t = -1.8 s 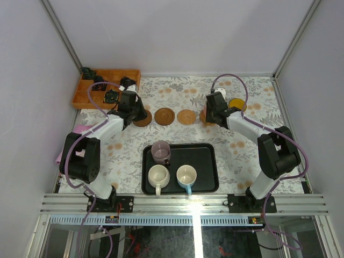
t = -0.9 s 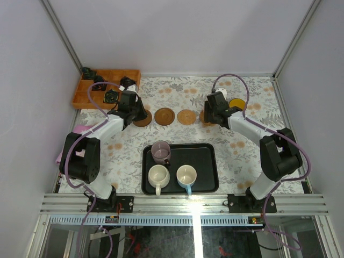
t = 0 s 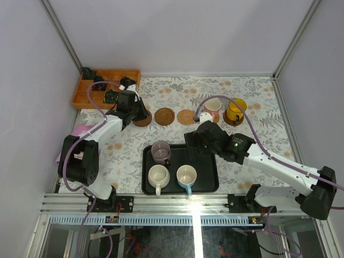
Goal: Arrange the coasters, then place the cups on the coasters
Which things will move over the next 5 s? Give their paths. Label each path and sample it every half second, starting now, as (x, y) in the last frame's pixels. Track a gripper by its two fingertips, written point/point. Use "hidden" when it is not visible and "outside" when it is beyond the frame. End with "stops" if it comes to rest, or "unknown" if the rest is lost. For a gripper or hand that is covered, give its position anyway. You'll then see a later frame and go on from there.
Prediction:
light blue mug: (187, 177) (187, 177) (187, 175) (187, 172) (190, 163) (193, 143) (190, 119) (186, 104) (183, 97) (186, 100) (185, 103)
robot's left gripper: (147, 114)/(149, 114) (141, 115)/(151, 113) (139, 117)/(151, 114) stops
robot's right gripper: (186, 151)/(204, 145) (182, 187)/(199, 177) (184, 188)/(202, 179) (192, 182)/(198, 180) (192, 177)/(194, 176) (194, 147)/(197, 146) (189, 125)/(191, 124) (187, 112)/(189, 112) (184, 102)/(186, 102) (185, 105)/(187, 105) (185, 109)/(188, 109)

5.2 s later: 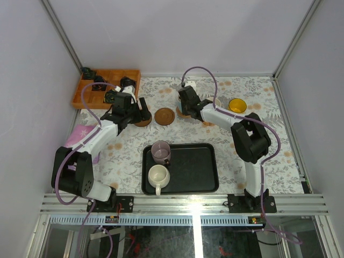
mauve mug with black handle: (161, 153) (161, 153) (161, 153) (161, 153) (161, 153) (161, 153) (161, 153) (161, 153) (162, 152) (167, 150) (173, 150)
robot's left gripper: (138, 117)/(151, 114) (138, 117)/(151, 114) (138, 117)/(151, 114) (138, 117)/(151, 114) (138, 117)/(151, 114) (138, 117)/(151, 114) (137, 116)/(151, 113) (142, 132)/(158, 129) (152, 148)/(163, 146) (160, 144)/(163, 143) (177, 138)/(180, 139)
robot's right gripper: (185, 110)/(188, 109) (188, 113)/(191, 113) (188, 115)/(190, 115) (183, 117)/(191, 116) (182, 118)/(195, 117) (181, 115)/(195, 114) (182, 105)/(201, 104) (197, 99)/(217, 100) (198, 112)/(217, 109) (197, 116)/(216, 112) (198, 116)/(216, 112)

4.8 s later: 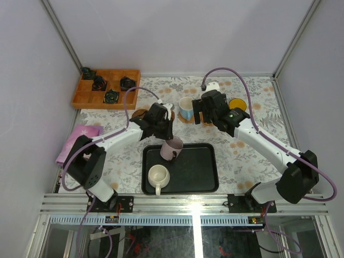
mauve mug with black handle: (171, 148) (175, 153) (174, 153) (173, 154) (173, 154) (173, 154) (173, 154) (179, 154) (185, 153) (188, 152) (190, 148)
robot's left gripper: (171, 137)/(173, 137) (182, 141)/(184, 142) (181, 143)/(189, 149) (172, 129)/(184, 137) (151, 135)/(162, 141) (148, 138)/(160, 146) (153, 144)/(163, 152) (161, 146)/(170, 155) (173, 147)/(177, 152) (176, 149)/(180, 154) (179, 153)/(180, 154)

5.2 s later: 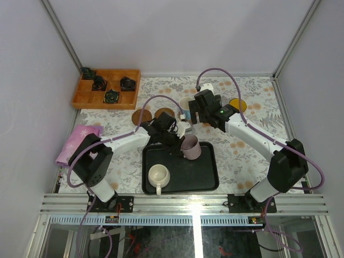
mauve mug with black handle: (191, 147) (186, 137) (172, 116) (166, 106) (165, 106) (165, 108) (165, 109) stops
robot's left gripper: (180, 153)/(180, 154) (176, 146)/(177, 147) (162, 127)/(164, 127) (158, 116)/(159, 116) (160, 117)/(162, 118) (161, 120)/(162, 120) (161, 120)/(162, 120) (159, 119)/(163, 119) (156, 121)/(166, 121) (156, 119)/(165, 119) (157, 121)/(166, 121)
robot's right gripper: (195, 117)/(213, 114) (196, 117)/(213, 113) (211, 119)/(219, 118) (217, 117)/(224, 117) (218, 117)/(225, 117) (217, 119)/(224, 118) (216, 120)/(223, 119) (215, 120)/(222, 119) stops

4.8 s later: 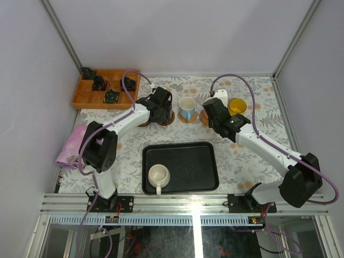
cream mug: (159, 177) (159, 177) (159, 177) (159, 177) (159, 177) (159, 177) (159, 177) (160, 178) (163, 180) (166, 180) (166, 179)
robot's left gripper: (157, 120)/(166, 120) (158, 122)/(167, 122) (161, 122)/(170, 122) (161, 122)/(171, 122) (158, 119)/(171, 119) (149, 141)/(165, 142) (150, 165)/(162, 165) (152, 169)/(159, 170) (152, 168)/(160, 169) (150, 166)/(163, 168) (146, 172)/(162, 176)
robot's right gripper: (213, 120)/(220, 119) (213, 120)/(220, 119) (213, 119)/(219, 119) (212, 119)/(219, 119) (212, 119)/(219, 118) (207, 119)/(220, 118) (204, 122)/(215, 120) (204, 122)/(214, 120) (204, 122)/(214, 120) (203, 122)/(213, 120) (201, 120)/(211, 118)

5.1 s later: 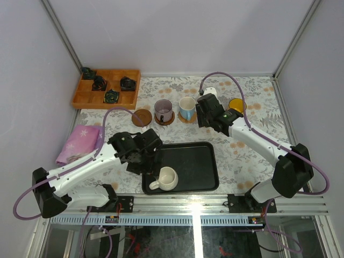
cream mug: (166, 179) (166, 179) (170, 174) (174, 168) (174, 160) (171, 158) (159, 135) (148, 122) (138, 110) stops
robot's left gripper: (142, 175)/(158, 178) (138, 186)/(153, 189) (152, 182)/(161, 185) (158, 173)/(167, 178) (168, 171)/(169, 172) (165, 166)/(167, 167) (155, 143)/(157, 144) (135, 122)/(137, 122) (134, 116)/(136, 116) (139, 115)/(141, 115) (138, 118)/(140, 118)
robot's right gripper: (201, 121)/(211, 119) (201, 121)/(211, 119) (201, 120)/(211, 119) (202, 122)/(212, 120) (202, 122)/(212, 120) (203, 122)/(213, 120) (205, 118)/(214, 116) stops

